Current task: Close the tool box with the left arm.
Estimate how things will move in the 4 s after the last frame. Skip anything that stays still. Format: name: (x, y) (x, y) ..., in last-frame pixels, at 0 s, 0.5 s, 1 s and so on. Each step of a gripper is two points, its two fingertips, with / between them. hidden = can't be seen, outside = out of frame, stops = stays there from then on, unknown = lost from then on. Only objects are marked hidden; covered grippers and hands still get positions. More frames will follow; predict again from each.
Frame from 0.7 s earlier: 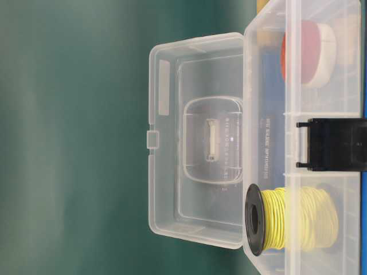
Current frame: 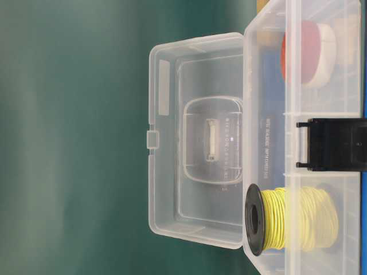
translucent tool box lid: (196, 140) (196, 140) (196, 140) (196, 140) (213, 139) (231, 137) (243, 138) (247, 139) (247, 139)
black robot gripper: outside outside (165, 177)/(162, 176) (175, 180)/(171, 178) (163, 201)/(165, 211) (151, 222)/(159, 244) (116, 243)/(127, 268) (76, 256)/(86, 274) outside

